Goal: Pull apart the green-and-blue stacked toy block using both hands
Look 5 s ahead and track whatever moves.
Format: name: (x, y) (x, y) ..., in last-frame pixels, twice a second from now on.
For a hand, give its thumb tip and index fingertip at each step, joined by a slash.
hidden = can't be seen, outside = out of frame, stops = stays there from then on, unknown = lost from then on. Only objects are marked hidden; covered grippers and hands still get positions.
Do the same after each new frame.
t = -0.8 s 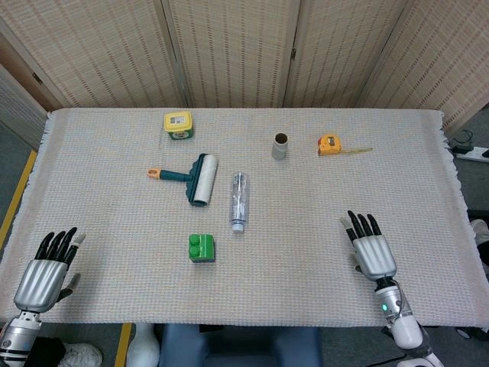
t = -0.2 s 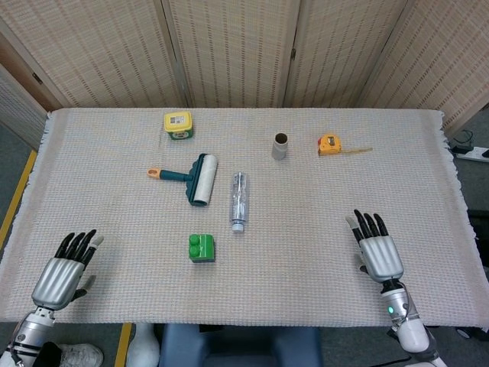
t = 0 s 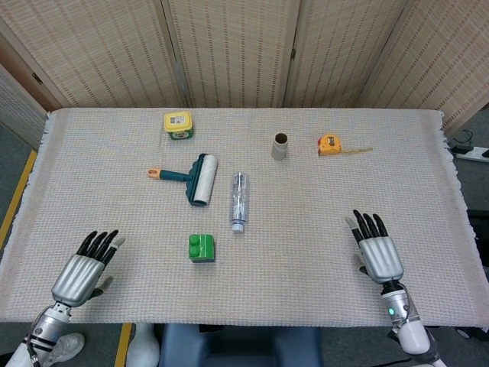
green toy block: (201, 247) (201, 247) (201, 247) (201, 247) (201, 247) (201, 247) (201, 246) (194, 245) (183, 245) (181, 245) (189, 242)
blue toy block: (203, 251) (203, 251) (203, 251) (203, 251) (203, 251) (203, 251) (204, 250) (201, 248) (195, 247) (193, 246) (200, 244)
left robot hand: (112, 278)/(124, 239) (151, 274)/(163, 231) (179, 270)/(185, 223) (191, 265)/(191, 216) (196, 263)/(194, 213) (197, 261)/(193, 213) (198, 260)/(194, 216) (192, 260)/(187, 224) (182, 262)/(175, 231) (180, 262)/(173, 231) (188, 258)/(182, 227)
right robot hand: (360, 255)/(346, 218) (343, 264)/(331, 226) (337, 266)/(327, 228) (339, 264)/(330, 226) (340, 263)/(332, 224) (340, 263)/(331, 224) (339, 264)/(331, 225) (328, 265)/(320, 224) (301, 261)/(295, 222) (260, 251)/(255, 212) (241, 253)/(234, 213)

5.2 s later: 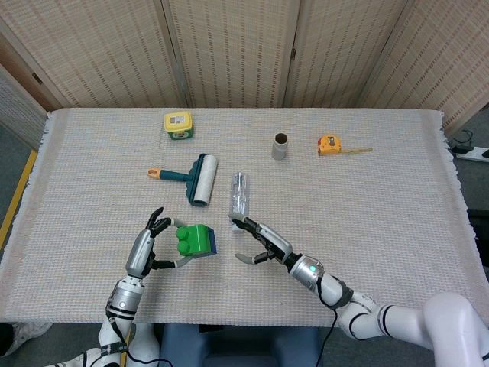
green toy block: (193, 240) (202, 239) (208, 245) (209, 245) (208, 241) (203, 237) (191, 238) (184, 245) (186, 248) stops
blue toy block: (204, 242) (212, 243) (219, 246) (220, 247) (221, 247) (224, 250) (236, 257) (255, 256) (265, 255) (262, 255) (259, 255)
left robot hand: (192, 257)/(186, 226) (200, 256)/(195, 225) (206, 261)/(201, 230) (207, 262)/(202, 231) (207, 259)/(202, 227) (202, 254)/(196, 223) (189, 254)/(185, 225) (182, 260)/(177, 232) (183, 262)/(179, 226) (187, 262)/(184, 217) (164, 265)/(167, 219)
right robot hand: (236, 255)/(228, 215) (225, 258)/(217, 219) (218, 262)/(208, 226) (217, 262)/(211, 229) (220, 262)/(216, 232) (225, 264)/(218, 235) (238, 268)/(228, 242) (259, 267)/(248, 242) (271, 267)/(258, 238) (276, 266)/(261, 230) (307, 257)/(292, 219)

